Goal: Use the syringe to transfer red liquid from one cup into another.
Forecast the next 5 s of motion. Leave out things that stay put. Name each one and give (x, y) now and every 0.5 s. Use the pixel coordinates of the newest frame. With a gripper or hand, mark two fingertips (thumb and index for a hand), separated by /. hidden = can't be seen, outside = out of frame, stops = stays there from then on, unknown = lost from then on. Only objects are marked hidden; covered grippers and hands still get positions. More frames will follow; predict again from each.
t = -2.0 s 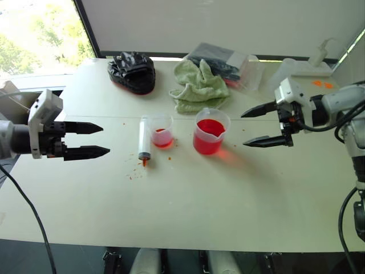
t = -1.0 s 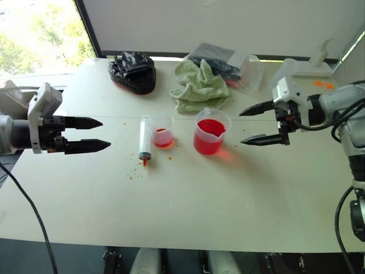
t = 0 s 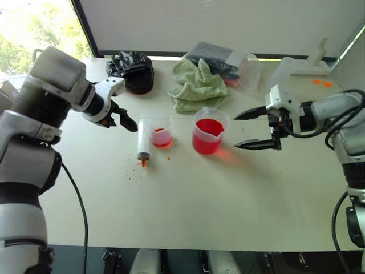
clear plastic syringe: (145, 139) (145, 139) (146, 139) (137, 140) (130, 140) (128, 140) (128, 138) (128, 129) (129, 79) (201, 33) (224, 62)
left gripper: (116, 126)/(137, 131) (124, 133)/(142, 141) (135, 134)/(151, 141) (128, 136)/(144, 141) (119, 141)/(140, 144) (117, 144)/(138, 146) (121, 141)/(136, 143) (124, 131)/(137, 132) (130, 85)/(141, 86) (205, 41)/(214, 45) (227, 70)/(236, 75)
right gripper: (234, 119)/(234, 146) (231, 122)/(234, 150) (230, 122)/(233, 151) (230, 122)/(232, 150) (229, 121)/(230, 149) (229, 120)/(230, 148) (229, 120)/(230, 148) (229, 120)/(230, 148) (231, 111)/(227, 138) (244, 90)/(232, 114) (265, 74)/(245, 90)
human hand: outside outside outside outside outside outside (343, 59)/(344, 65) (328, 59)/(326, 66) outside outside outside

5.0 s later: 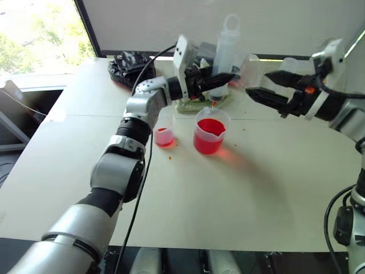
clear plastic syringe: (224, 62) (223, 85) (224, 88) (224, 92) (225, 92) (226, 93) (226, 95) (225, 93) (224, 90) stops
left gripper: (227, 70)/(236, 75) (225, 92)/(233, 98) (224, 95)/(233, 100) (224, 99)/(232, 104) (225, 99)/(233, 105) (225, 100)/(233, 106) (225, 103)/(234, 108) (224, 100)/(233, 106) (222, 96)/(231, 102) stops
right gripper: (265, 74)/(245, 90) (262, 51)/(240, 58) (251, 55)/(238, 61) (257, 55)/(235, 64) (248, 59)/(224, 67) (250, 59)/(223, 68) (247, 63)/(219, 67) (256, 60)/(228, 64) (266, 55)/(238, 60) (261, 57)/(232, 60) (255, 58)/(227, 60)

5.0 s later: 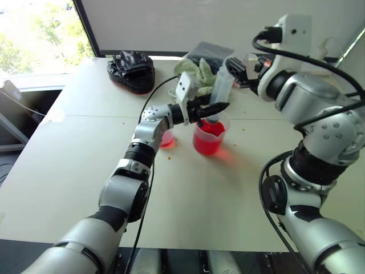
right gripper: (255, 58)/(227, 60) (245, 61)/(225, 64) (235, 64)/(226, 67) (233, 65)/(226, 68) (233, 65)/(225, 68) (234, 63)/(227, 65) (240, 59)/(232, 62) (243, 54)/(236, 57) (248, 52)/(238, 56) (255, 53)/(241, 60) (263, 53)/(244, 64)

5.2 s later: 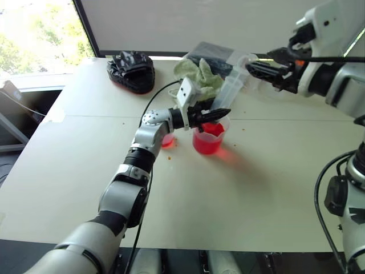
clear plastic syringe: (228, 93) (218, 68) (200, 33) (184, 46) (169, 59) (157, 73) (158, 83) (158, 85) (157, 85) stops
left gripper: (222, 102)/(231, 110) (212, 76)/(225, 83) (193, 41)/(213, 46) (178, 54)/(197, 59) (164, 67)/(181, 72) (152, 80)/(169, 85) (154, 89)/(170, 94) (154, 93)/(170, 97) (153, 93)/(169, 98) stops
right gripper: (266, 54)/(245, 66) (264, 52)/(246, 60) (261, 50)/(246, 54) (242, 59)/(228, 66) (222, 68)/(210, 79) (201, 69)/(190, 80) (174, 48)/(164, 52) (155, 46)/(146, 51) (149, 45)/(141, 50) (149, 45)/(140, 49) (147, 47)/(139, 52)

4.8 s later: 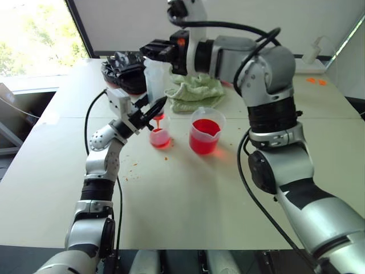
clear plastic syringe: (155, 85) (154, 87) (154, 90) (155, 93) (156, 96) (156, 96) (153, 94) (154, 93) (146, 90) (131, 72) (123, 71)
left gripper: (151, 92)/(167, 96) (151, 92)/(167, 96) (151, 93)/(167, 97) (153, 96)/(168, 100) (154, 98)/(169, 102) (154, 99)/(169, 103) (152, 98)/(167, 102) (153, 97)/(168, 102) (145, 94)/(160, 98) (132, 78)/(149, 82) (125, 75)/(140, 78)
right gripper: (148, 45)/(140, 50) (145, 50)/(137, 55) (144, 55)/(137, 59) (145, 60)/(138, 64) (145, 64)/(138, 69) (145, 64)/(138, 69) (144, 58)/(136, 63) (144, 58)/(136, 62) (141, 58)/(131, 64) (168, 61)/(159, 68) (198, 84)/(190, 95)

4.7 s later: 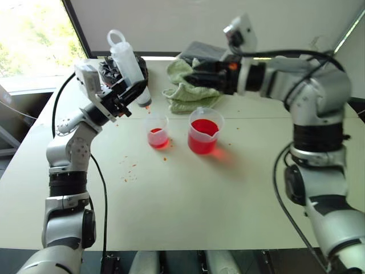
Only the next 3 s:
clear plastic syringe: (129, 70) (119, 71) (109, 73) (119, 107) (130, 133) (135, 134) (143, 133)
left gripper: (130, 76)/(148, 81) (121, 74)/(135, 77) (112, 71)/(123, 73) (120, 105)/(130, 107) (129, 131)/(140, 133) (126, 123)/(135, 125) (123, 110)/(129, 112)
right gripper: (193, 68)/(183, 78) (202, 94)/(194, 107) (211, 120)/(205, 135) (212, 127)/(207, 142) (214, 134)/(209, 150) (216, 133)/(212, 149) (220, 131)/(216, 147)

